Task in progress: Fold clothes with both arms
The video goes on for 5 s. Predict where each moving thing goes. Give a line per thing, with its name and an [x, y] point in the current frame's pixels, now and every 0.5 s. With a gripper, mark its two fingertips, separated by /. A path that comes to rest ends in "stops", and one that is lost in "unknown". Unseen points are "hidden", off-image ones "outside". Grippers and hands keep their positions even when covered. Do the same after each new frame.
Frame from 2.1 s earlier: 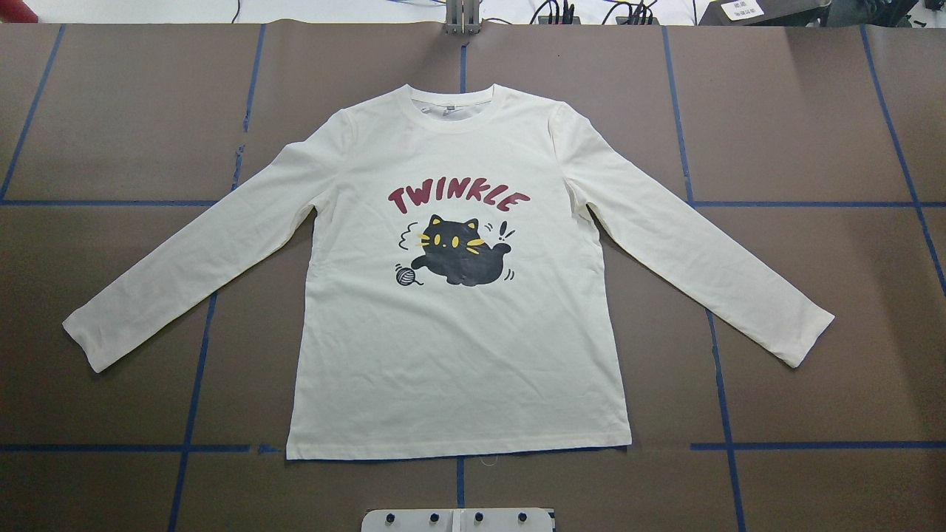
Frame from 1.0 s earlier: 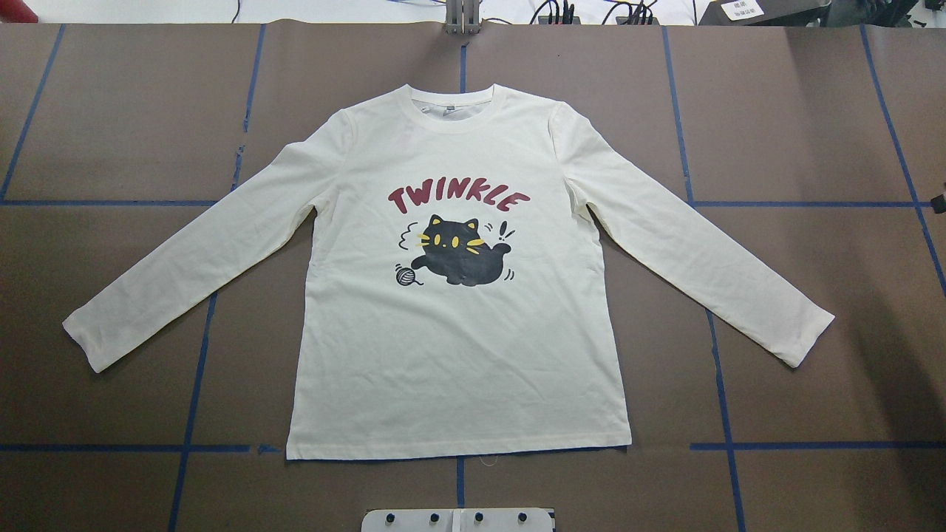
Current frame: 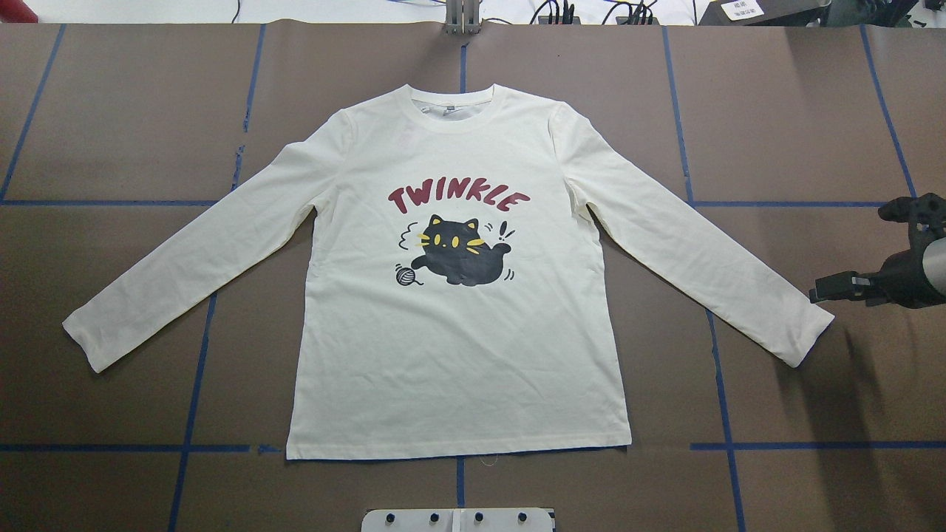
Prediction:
white long-sleeve cat shirt: [454, 278] [454, 278] [454, 278] [454, 278] [454, 278] [454, 278] [450, 277] [440, 276] [430, 277] [422, 279] [421, 279]
robot's right gripper: [809, 300]/[862, 303] [787, 323]/[839, 325] [783, 331]/[835, 334] [786, 333]/[838, 336] [791, 336]/[829, 338] [803, 336]/[805, 336] [783, 319]/[784, 319] [682, 224]/[683, 224] [535, 90]/[536, 91] [383, 92]/[384, 93] [339, 167]/[340, 167]

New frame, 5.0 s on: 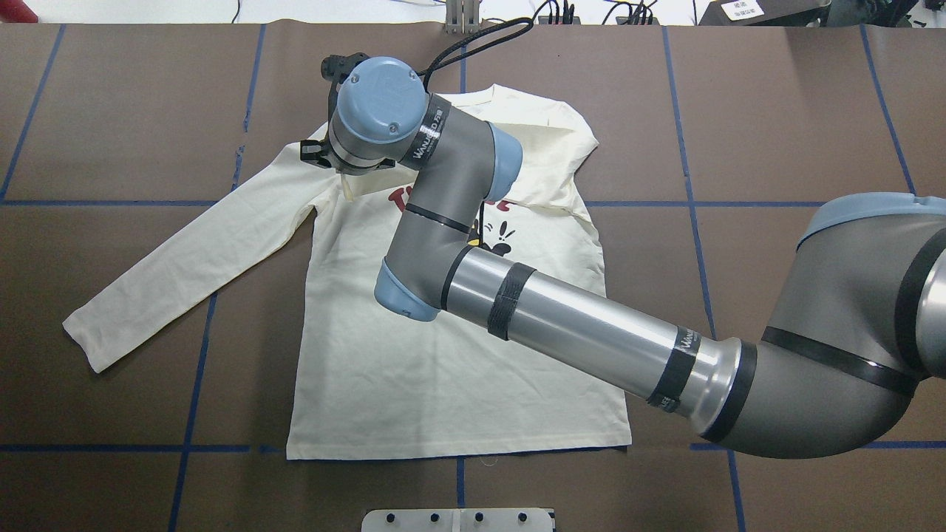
robot's left gripper: outside outside outside outside outside outside [8, 288]/[60, 267] [41, 327]/[97, 306] [44, 334]/[101, 314] [50, 335]/[106, 315] [55, 342]/[111, 322]
robot's right gripper: [341, 166]/[342, 166] [320, 156]/[321, 156] [316, 143]/[329, 144] [282, 139]/[335, 144] [330, 154]/[389, 161] [459, 155]/[516, 162] [596, 177]/[656, 174] [649, 203]/[709, 198] stops

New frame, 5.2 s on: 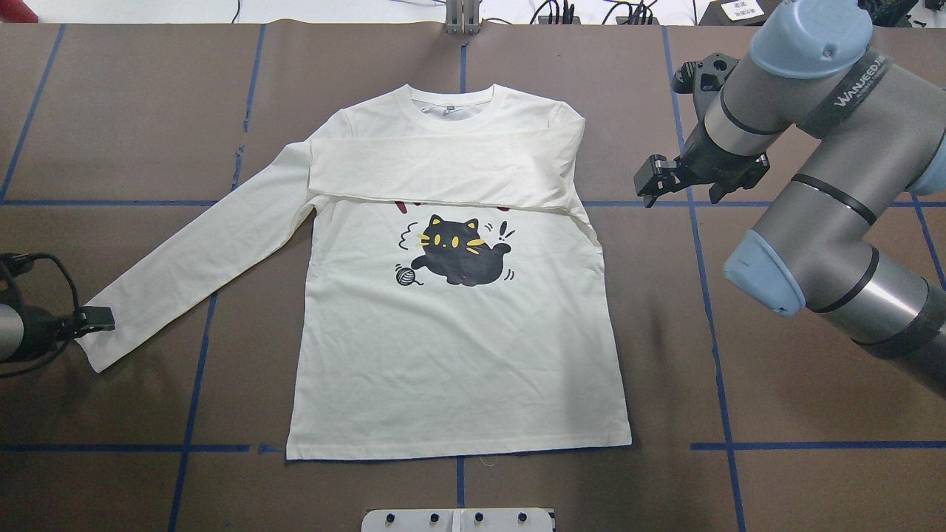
white long-sleeve cat shirt: [420, 279] [420, 279] [420, 279] [421, 279] [428, 278] [436, 275] [443, 273] [451, 277] stops
robot's left gripper: [55, 344]/[110, 325] [68, 342]/[104, 328] [85, 336]/[94, 333] [100, 334]/[102, 333] [134, 284]/[136, 283] [224, 155]/[226, 155] [359, 60]/[361, 60] [470, 74]/[471, 73] [535, 119]/[547, 113] [516, 136]/[562, 119] [435, 176]/[488, 165]
robot's right gripper: [647, 203]/[708, 199] [646, 202]/[706, 198] [647, 202]/[707, 198] [655, 203]/[715, 199] [704, 215]/[766, 213] [737, 228]/[798, 226] [746, 233]/[808, 232] [747, 233]/[808, 233] [744, 232]/[805, 232] [733, 231]/[793, 232] [672, 259]/[729, 266]

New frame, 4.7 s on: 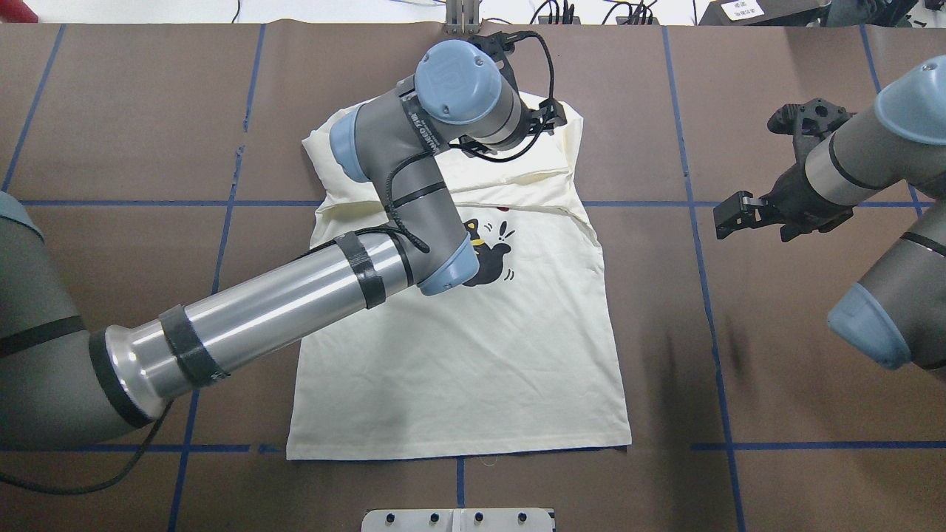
robot's left gripper: [493, 149]/[544, 132] [386, 194]/[440, 187] [272, 234]/[329, 236] [228, 238]/[289, 241] stops
robot's right gripper: [716, 235]/[776, 238] [647, 281]/[703, 291] [602, 345]/[659, 357] [598, 407]/[655, 415] [595, 431]/[653, 438] [596, 433]/[647, 440] [602, 431]/[643, 437] [603, 429]/[642, 434] [606, 430]/[637, 434] [609, 431]/[633, 434] [620, 431]/[621, 432]

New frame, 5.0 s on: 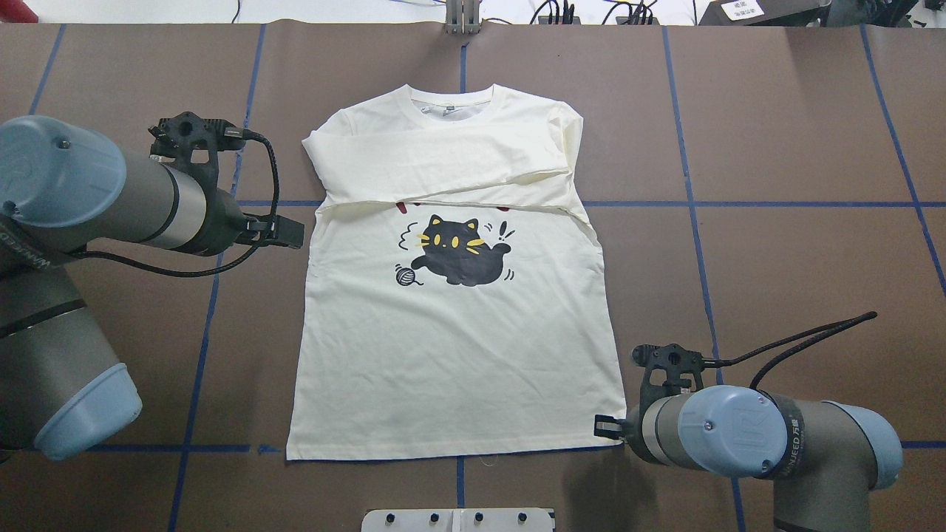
robot's left gripper: [235, 238]/[296, 241] [225, 255]/[286, 253] [243, 353]/[299, 337] [271, 428]/[322, 406] [273, 444]/[320, 424] [271, 445]/[314, 427] [274, 447]/[310, 432] [284, 445]/[311, 434] [291, 449]/[308, 442] [287, 450]/[304, 443] [292, 447]/[298, 445]
robot's right gripper: [620, 432]/[621, 432] [614, 424]/[615, 424] [609, 419]/[611, 419] [600, 414]/[601, 415] [598, 413]/[599, 413] [598, 412]/[599, 413] [599, 412]/[600, 412] [600, 410]/[601, 410] stops

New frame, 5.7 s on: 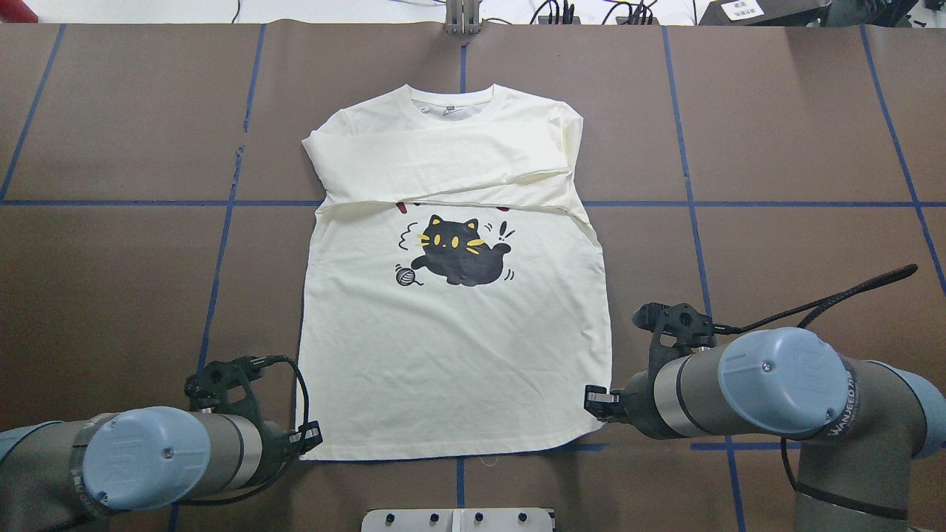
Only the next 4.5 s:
white long-sleeve cat shirt: [454, 281] [458, 315] [462, 350] [460, 357] [457, 319] [457, 281] [452, 264] [449, 254] stops
robot's left gripper: [299, 447]/[300, 446] [285, 464]/[286, 464] outside outside [257, 436]/[259, 436] [261, 311]/[262, 310] [257, 215]/[258, 214] [271, 188]/[272, 187] [278, 185]/[279, 184] [289, 183]/[290, 182]
robot's right gripper: [601, 413]/[602, 413] [628, 443]/[629, 444] [666, 507]/[668, 507] [650, 480]/[651, 480] [639, 360]/[641, 360] [630, 258]/[631, 259] [615, 204]/[616, 205] [605, 173]/[606, 174] [586, 162]/[587, 163] [580, 163]/[581, 164]

